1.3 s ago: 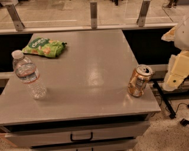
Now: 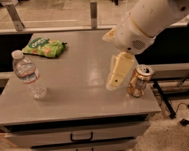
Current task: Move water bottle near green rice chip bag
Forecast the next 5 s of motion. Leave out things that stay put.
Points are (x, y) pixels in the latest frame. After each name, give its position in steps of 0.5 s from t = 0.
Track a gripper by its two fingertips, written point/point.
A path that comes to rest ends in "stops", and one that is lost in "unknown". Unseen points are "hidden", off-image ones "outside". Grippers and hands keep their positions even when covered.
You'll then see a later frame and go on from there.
clear plastic water bottle: (30, 75) (30, 75) (30, 75) (30, 75) (30, 75) (32, 73) (35, 70) (45, 58) (48, 56) (52, 49) (58, 39)
robot gripper with yellow fingers: (110, 88)/(103, 39) (93, 88)/(86, 37) (77, 88)/(69, 36) (51, 88)/(45, 38) (26, 88)/(21, 40) (25, 82)/(26, 46) (25, 76)/(31, 52) (35, 63)/(42, 40) (38, 62)/(45, 38) (44, 53)/(50, 33) (51, 42)/(56, 25)

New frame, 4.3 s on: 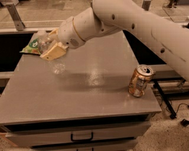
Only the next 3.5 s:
clear plastic water bottle: (51, 53) (56, 42) (60, 37) (63, 36) (65, 37) (65, 37) stops
robot gripper with yellow fingers: (42, 57)/(48, 36) (49, 46)/(54, 28) (53, 40)/(58, 23) (56, 38)/(61, 22) (58, 39)/(63, 23) (62, 42)/(67, 21) (65, 45)/(71, 19) (67, 47)/(74, 17)

